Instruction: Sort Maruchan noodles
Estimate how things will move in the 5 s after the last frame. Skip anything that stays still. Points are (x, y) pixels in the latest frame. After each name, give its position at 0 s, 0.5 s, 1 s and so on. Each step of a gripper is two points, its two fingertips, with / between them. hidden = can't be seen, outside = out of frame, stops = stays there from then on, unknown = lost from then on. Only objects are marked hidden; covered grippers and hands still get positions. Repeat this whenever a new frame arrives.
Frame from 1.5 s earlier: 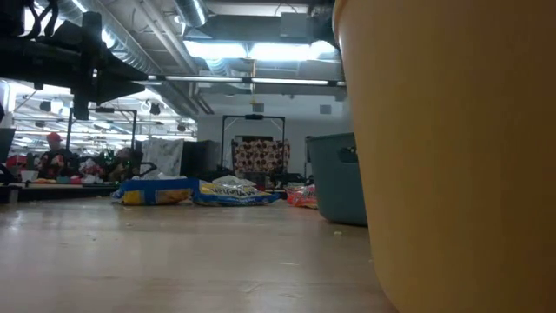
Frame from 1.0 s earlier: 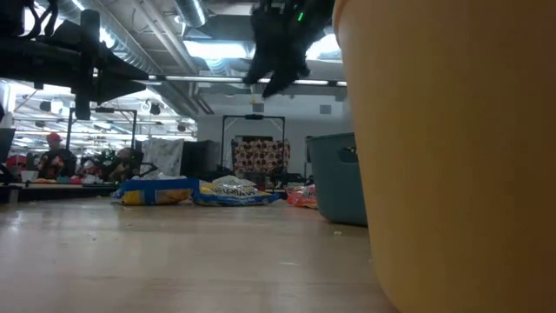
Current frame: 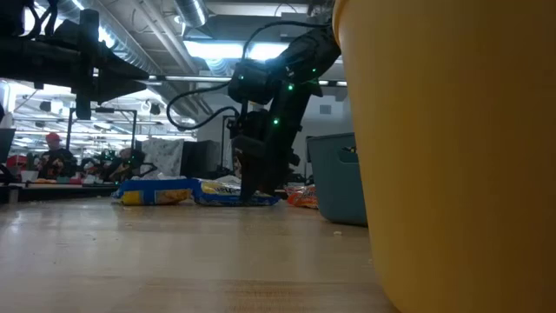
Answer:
blue noodle packet: (235, 192) (227, 177) (219, 163) (253, 84) (309, 72) (348, 126) hidden hidden hidden hidden hidden
robot's right gripper: (241, 191)/(262, 191) (253, 197)/(258, 198) (252, 157)/(252, 157) (294, 79)/(294, 79) (347, 40)/(347, 40) (446, 104)/(446, 104) (456, 155)/(456, 155) (438, 104)/(439, 111) (403, 105)/(405, 112) (412, 136)/(416, 139) (275, 32)/(282, 43)

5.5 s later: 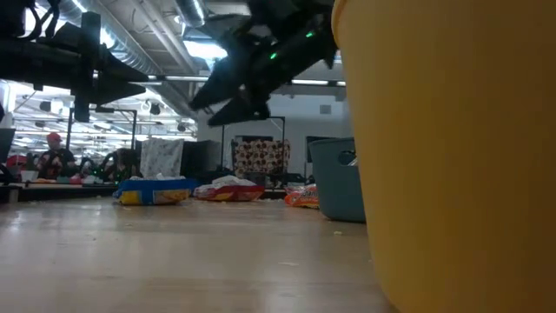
robot's left gripper: (146, 88)/(148, 79) (146, 88)/(148, 79) (146, 89)/(148, 80) (146, 89)/(148, 80) (146, 90)/(148, 81) (146, 88)/(149, 79) (141, 58)/(143, 49) (123, 61)/(128, 55) (119, 74)/(124, 69) stops
robot's right gripper: (184, 92)/(203, 110) (157, 146)/(184, 149) (158, 190)/(184, 187) (169, 190)/(178, 190) (174, 188)/(174, 188) (164, 142)/(173, 147) (174, 123)/(201, 138) (147, 131)/(173, 143) (148, 173)/(176, 178) (163, 181)/(168, 183) (174, 147)/(174, 147)

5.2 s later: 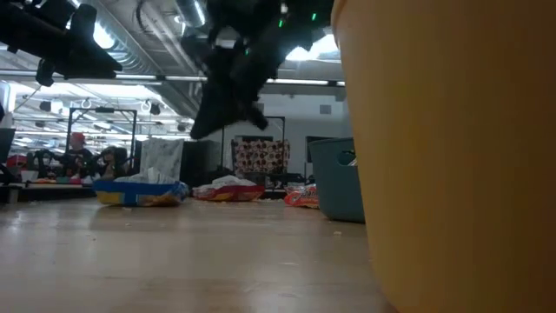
blue and yellow noodle packet: (141, 190) (141, 190) (141, 190) (142, 189) (153, 175) (174, 174) (196, 186) (208, 194) (206, 194) (202, 193) (198, 191)
robot's left gripper: (119, 75)/(124, 69) (119, 75)/(124, 69) (119, 75)/(124, 70) (118, 76)/(123, 71) (119, 82)/(124, 76) (123, 105)/(128, 97) (123, 112)/(127, 104) (131, 152)/(136, 145) (140, 181)/(145, 175) (148, 192)/(152, 186) (145, 199)/(149, 194)
robot's right gripper: (187, 119)/(187, 119) (147, 143)/(175, 154) (153, 171)/(184, 176) (165, 189)/(167, 189) (177, 150)/(177, 150) (221, 89)/(221, 89) (230, 102)/(234, 106) (231, 161)/(246, 165) (219, 191)/(233, 190) (214, 192)/(225, 191) (218, 191)/(219, 191)

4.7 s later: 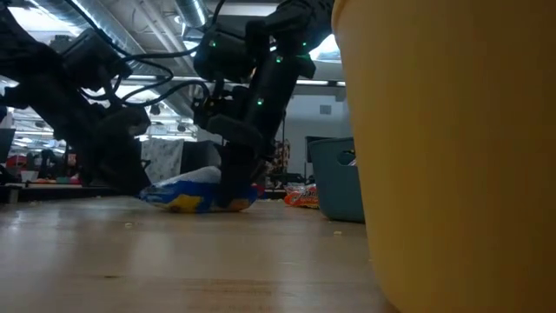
blue and yellow noodle packet: (200, 192) (196, 190) (221, 134) (253, 103) (294, 109) (337, 99) (350, 119) (355, 140) (361, 152) stops
robot's left gripper: (147, 196)/(151, 191) (145, 196)/(149, 191) (171, 142)/(174, 132) (185, 85)/(181, 68) (191, 92)/(188, 61) (195, 102)/(198, 76) (195, 105)/(199, 80) (194, 106)/(199, 82) (194, 109)/(200, 84) (193, 112)/(200, 88) (191, 115)/(198, 91)
robot's right gripper: (215, 191)/(221, 191) (220, 186)/(221, 186) (252, 137)/(252, 137) (275, 86)/(275, 86) (325, 80)/(325, 80) (378, 58)/(378, 58) (388, 88)/(388, 88) (390, 92)/(407, 90) (376, 46)/(398, 51) (360, 83)/(374, 83) (394, 120)/(402, 114)

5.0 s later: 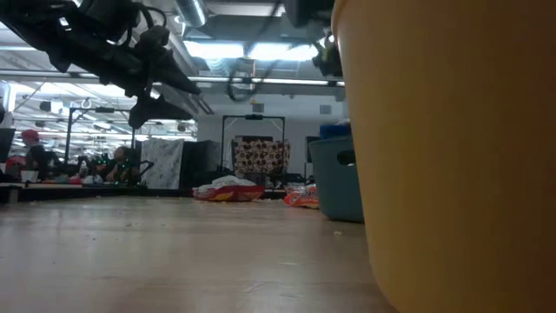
orange noodle packet: (311, 197) (311, 197) (311, 197) (311, 197) (313, 197) (317, 197) (323, 197) (328, 190) (330, 181) hidden hidden
robot's left gripper: (191, 115)/(198, 91) (190, 117)/(198, 94) (190, 117)/(197, 93) (188, 120)/(196, 97) (184, 125)/(193, 104) (184, 126)/(193, 104) (184, 126)/(193, 104) (180, 131)/(190, 111) stops
robot's right gripper: (394, 120)/(402, 114) (391, 94)/(401, 92) (324, 86)/(341, 93) (282, 121)/(293, 130) (294, 188)/(299, 187) (295, 181)/(299, 178) (312, 200)/(317, 197) (319, 201)/(319, 201) (297, 143)/(297, 143) (346, 71)/(346, 71) (429, 22)/(429, 22)

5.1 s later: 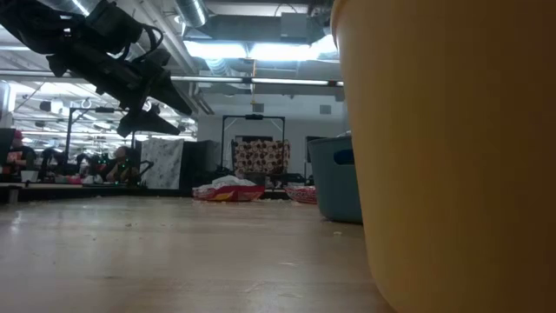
red noodle packet: (314, 194) (314, 194) (314, 194) (314, 194) (314, 194) (314, 194) (314, 194) (312, 194) (311, 194) (310, 194) (289, 196)
robot's right gripper: (470, 14)/(470, 14) outside outside outside outside (378, 74)/(401, 77) (354, 122)/(366, 125) (327, 159)/(350, 160) (327, 157)/(328, 157) (310, 182)/(310, 182) (234, 123)/(235, 123)

